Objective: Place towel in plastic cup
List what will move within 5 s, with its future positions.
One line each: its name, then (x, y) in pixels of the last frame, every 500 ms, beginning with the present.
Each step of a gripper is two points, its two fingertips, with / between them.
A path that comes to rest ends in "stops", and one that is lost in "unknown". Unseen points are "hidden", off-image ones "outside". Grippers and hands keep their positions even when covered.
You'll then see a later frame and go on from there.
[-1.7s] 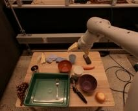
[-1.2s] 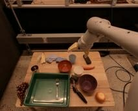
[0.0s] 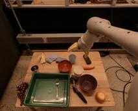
robot's right gripper: (84, 57)/(69, 53) (84, 57)/(69, 53) (84, 57)/(69, 53) (84, 57)/(69, 53) (83, 57)/(68, 52) (74, 48)/(60, 47) (67, 43)/(52, 45) (67, 43)/(53, 46) (65, 48)/(52, 52) (65, 48)/(51, 52) (58, 44)/(46, 50)

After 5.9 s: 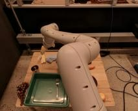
light blue towel: (52, 59) (52, 59) (52, 59) (52, 59) (52, 59) (51, 59) (51, 59) (50, 59) (51, 51) (52, 47) (53, 47)
robot's right gripper: (52, 47)/(42, 54) (53, 50)/(43, 57) (53, 53)/(43, 59) (54, 55)/(45, 60) (54, 55)/(45, 61) (53, 56)/(45, 62) (51, 60)/(48, 63) (51, 59)/(51, 60) (53, 50)/(52, 50) (53, 49)/(52, 49) (54, 48)/(53, 49)

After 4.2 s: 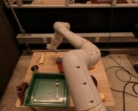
light blue towel: (52, 48) (52, 47) (53, 47) (56, 48) (60, 48) (63, 49) (67, 52) (71, 55) (72, 55) (71, 55) (72, 57)
robot's right gripper: (53, 49)/(52, 49) (54, 49)/(53, 49) (54, 48)/(53, 49) (57, 49)/(57, 50) (61, 49)/(60, 49) (65, 50)/(64, 50) (69, 51)/(68, 51) (72, 55)/(71, 55) (75, 55)/(70, 57) (76, 55)/(66, 57) (76, 53)/(66, 56)

